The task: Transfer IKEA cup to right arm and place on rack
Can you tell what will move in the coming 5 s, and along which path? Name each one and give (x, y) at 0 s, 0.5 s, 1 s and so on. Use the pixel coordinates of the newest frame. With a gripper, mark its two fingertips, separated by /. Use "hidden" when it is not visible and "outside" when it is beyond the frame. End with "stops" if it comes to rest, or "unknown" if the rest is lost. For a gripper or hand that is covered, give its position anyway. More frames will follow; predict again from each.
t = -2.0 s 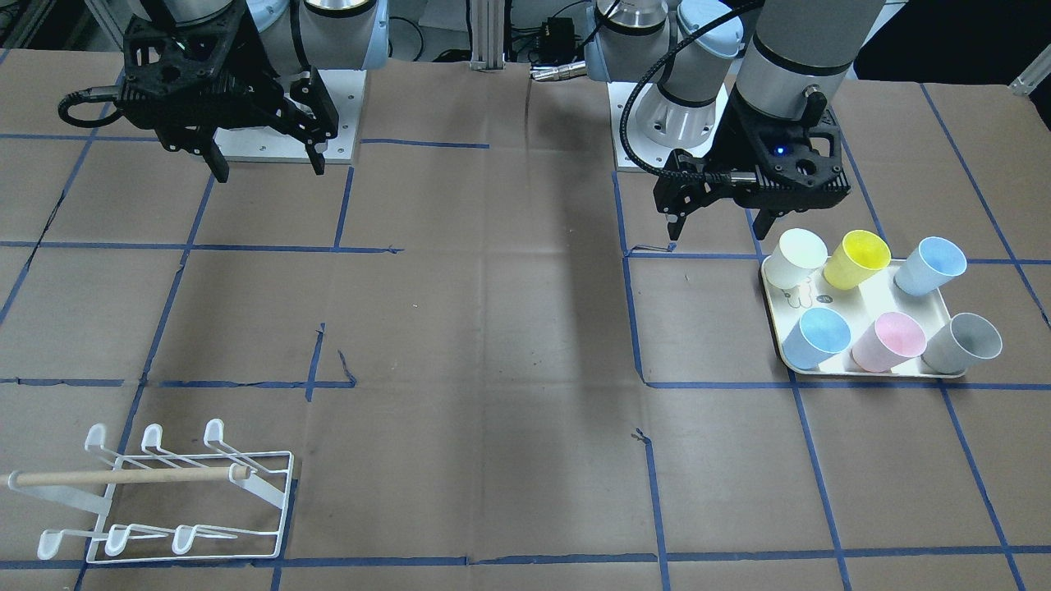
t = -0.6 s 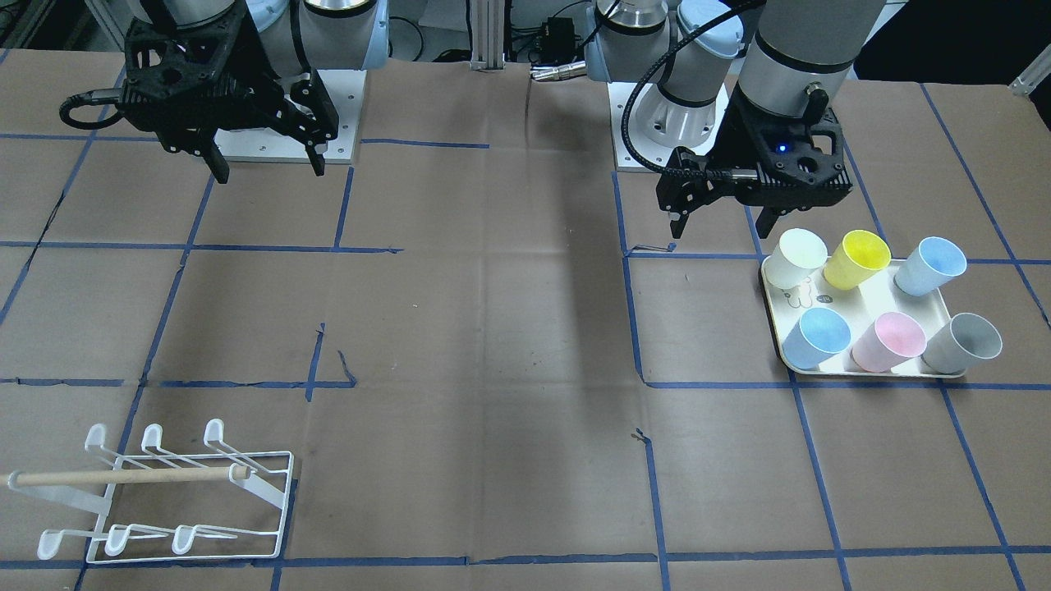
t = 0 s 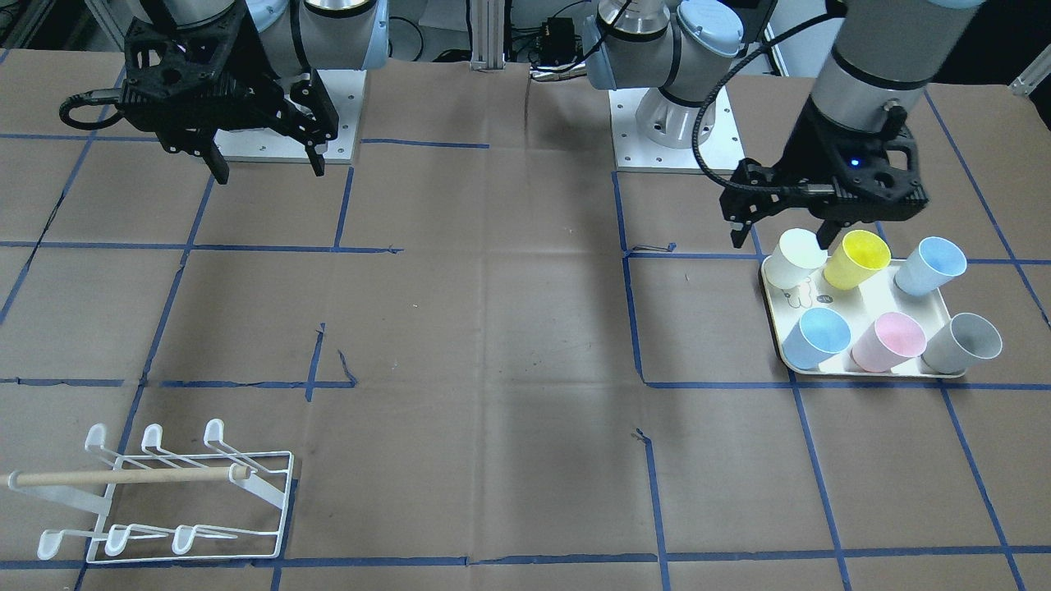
light blue cup: (816, 338) (816, 338) (816, 338) (816, 338) (816, 338) (816, 338) (817, 338) (819, 340) (855, 329) (900, 316) (909, 344)
robot's left gripper: (831, 247)/(753, 246) (878, 264)/(803, 262) (875, 306)/(805, 306) (849, 325)/(789, 328) (819, 334)/(765, 335) (816, 328)/(762, 329) (818, 330)/(775, 331) (805, 330)/(798, 331) (835, 314)/(834, 314) (902, 291)/(901, 291) (901, 318)/(899, 318)
robot's right gripper: (318, 171)/(231, 178) (318, 171)/(231, 178) (318, 171)/(231, 178) (318, 171)/(231, 178) (318, 171)/(231, 178) (318, 171)/(232, 179) (319, 172)/(232, 179) (319, 171)/(233, 179) (320, 172)/(234, 179) (372, 214)/(294, 228) (416, 220)/(356, 238)

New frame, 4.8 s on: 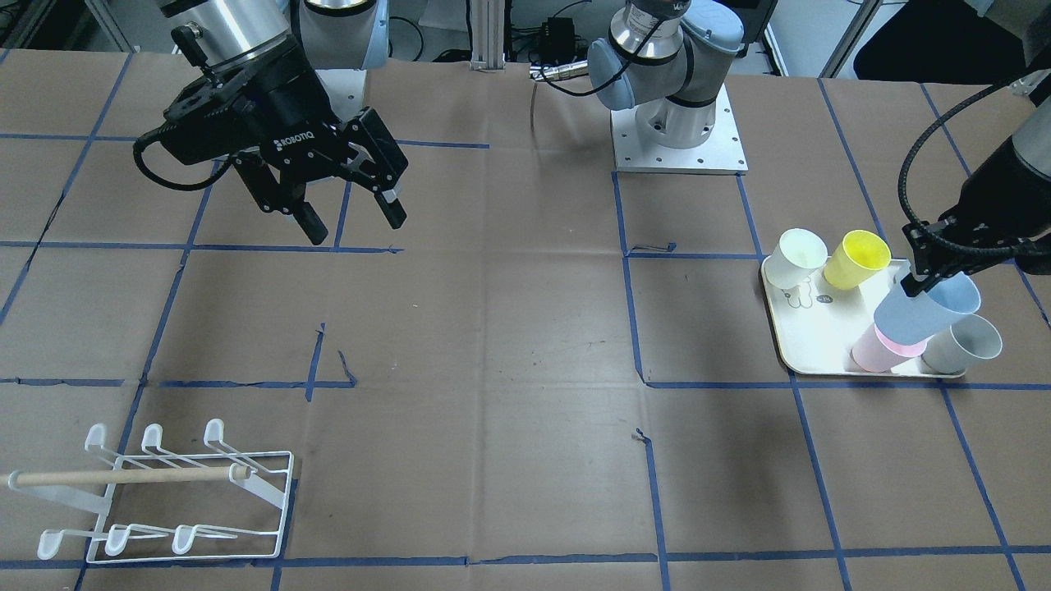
light blue cup: (925, 309) (890, 384) (834, 410) (770, 422) (681, 394) (593, 365) (521, 343) (510, 343) (499, 343) stops
robot's left gripper: (910, 292)/(908, 292) (881, 354)/(880, 353) (820, 382)/(818, 381) (736, 360)/(734, 359) (636, 332)/(635, 331) (565, 320)/(564, 318) (519, 301)/(519, 299) (504, 302)/(503, 301) stops
robot's right gripper: (399, 224)/(329, 239) (419, 218)/(374, 241) (406, 215)/(390, 240) (396, 224)/(388, 244) (383, 245)/(378, 258) (372, 247)/(373, 260) (348, 259)/(359, 273) (383, 279)/(388, 287) (431, 297)/(427, 303) (456, 326)/(447, 329) (477, 350)/(466, 349)

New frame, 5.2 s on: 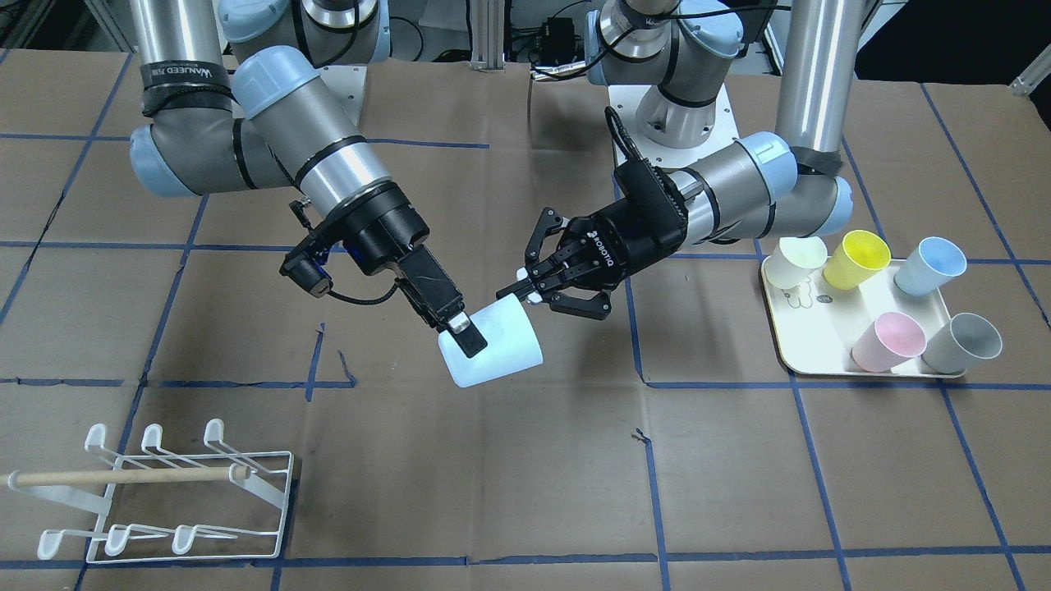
light blue cup: (491, 343) (491, 343) (491, 343) (491, 342) (491, 341) (493, 339) (451, 357) (366, 394) (280, 436) (187, 495) (123, 536)
robot's left gripper: (499, 304)/(498, 303) (498, 304)/(497, 302) (498, 304)/(497, 302) (498, 304)/(497, 302) (498, 303)/(497, 302) (502, 310)/(494, 294) (532, 335)/(496, 277) (614, 348)/(563, 276) (706, 390)/(642, 323) (754, 467)/(675, 427) (735, 452)/(650, 442)
robot's right gripper: (489, 359)/(476, 357) (493, 368)/(479, 364) (492, 370)/(479, 365) (493, 372)/(481, 368) (495, 374)/(485, 370) (496, 372)/(486, 369) (496, 373)/(486, 369) (435, 407)/(429, 403) (275, 470)/(252, 478) (161, 554)/(97, 568) outside

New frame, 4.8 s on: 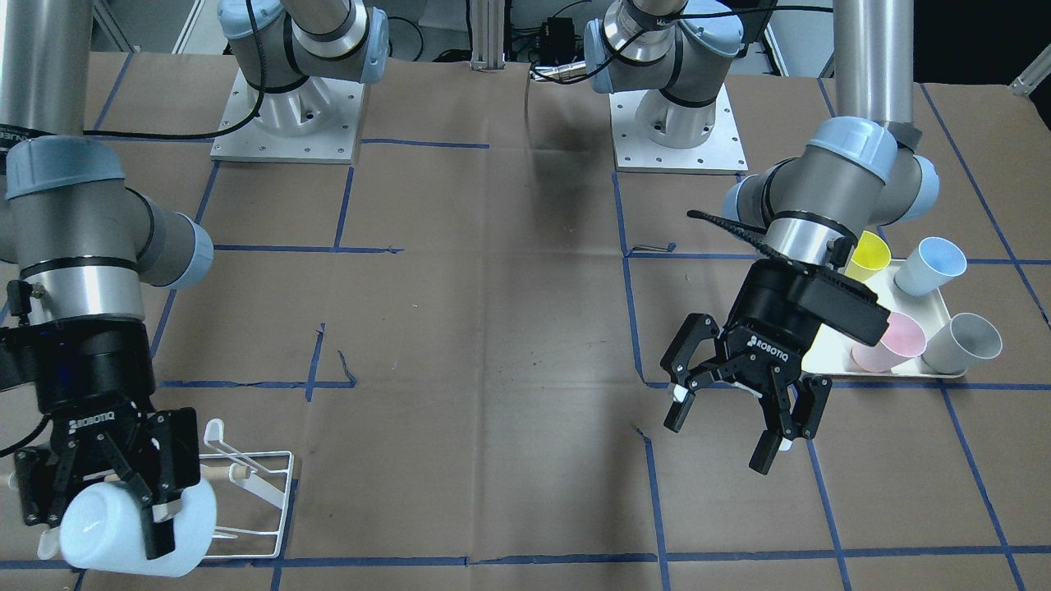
light blue cup: (138, 527) (106, 546) (110, 551) (142, 544) (173, 537) (188, 539) (195, 545) stops
robot's left gripper: (746, 479)/(662, 458) (734, 381)/(653, 377) (737, 264)/(660, 261) (748, 247)/(668, 244) (794, 252)/(716, 251) (827, 243)/(757, 243) (849, 223)/(788, 223) (842, 230)/(785, 230) (817, 247)/(763, 248) (807, 255)/(755, 256) (804, 256)/(753, 258)
robot's right gripper: (102, 584)/outside outside (153, 583)/outside (186, 571)/(113, 584) (209, 561)/(141, 574) (227, 547)/(133, 567) (254, 506)/(151, 544) (341, 425)/(256, 470) (402, 376)/(364, 406) (379, 363)/(377, 382) (365, 359)/(383, 374)

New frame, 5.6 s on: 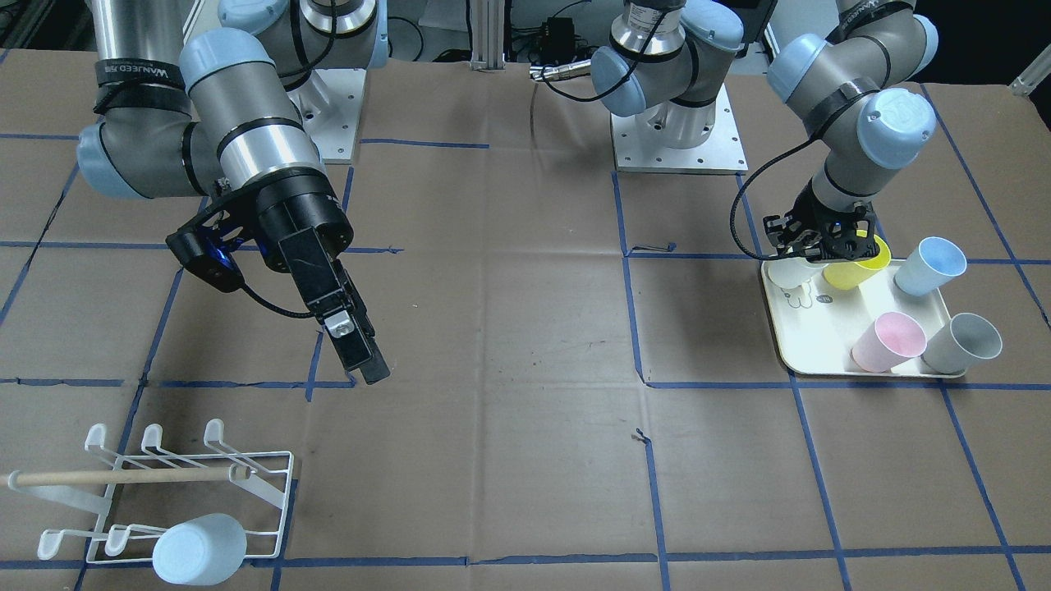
white cup: (796, 263) (817, 270) (847, 276) (899, 274) (897, 332) (883, 403) (805, 436) (711, 461) (635, 452) (578, 409) (520, 366)
robot's left gripper: (794, 250)/(779, 251) (794, 259)/(793, 259) (854, 256)/(853, 256) (892, 249)/(890, 249) (880, 323)/(878, 322) (863, 377)/(861, 376) (821, 417)/(820, 415) (730, 449)/(728, 447) (620, 397)/(619, 395) (559, 346)/(558, 344) (523, 324)/(522, 322)
robot's right gripper: (359, 365)/(379, 378) (359, 387)/(378, 392) (354, 410)/(374, 409) (343, 399)/(364, 396) (313, 334)/(340, 344) (324, 287)/(349, 305) (359, 271)/(378, 290) (365, 267)/(383, 287) (362, 268)/(381, 288) (368, 288)/(386, 303) (401, 312)/(408, 326)

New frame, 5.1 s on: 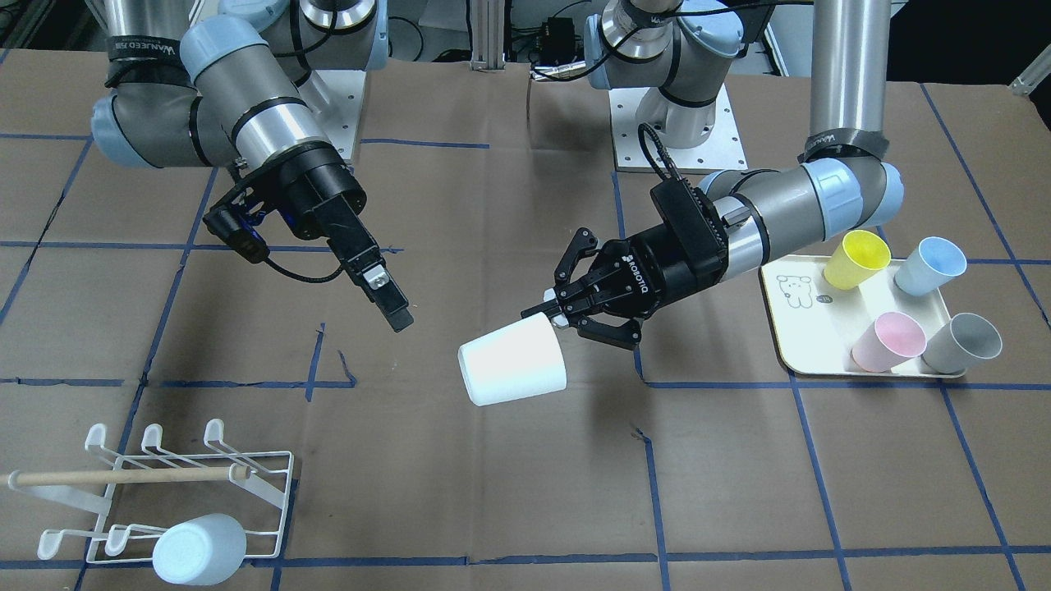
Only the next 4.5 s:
robot's left gripper: (522, 324)/(522, 322) (522, 323)/(521, 321) (521, 323)/(521, 321) (521, 323)/(521, 321) (522, 322)/(521, 320) (522, 322)/(521, 320) (522, 323)/(521, 321) (529, 336)/(520, 316) (548, 356)/(521, 300) (656, 390)/(605, 311)
robot's right gripper: (405, 312)/(411, 326) (442, 318)/(441, 327) (478, 336)/(474, 341) (492, 365)/(487, 365) (497, 386)/(491, 383) (508, 389)/(500, 385) (514, 390)/(507, 387) stops

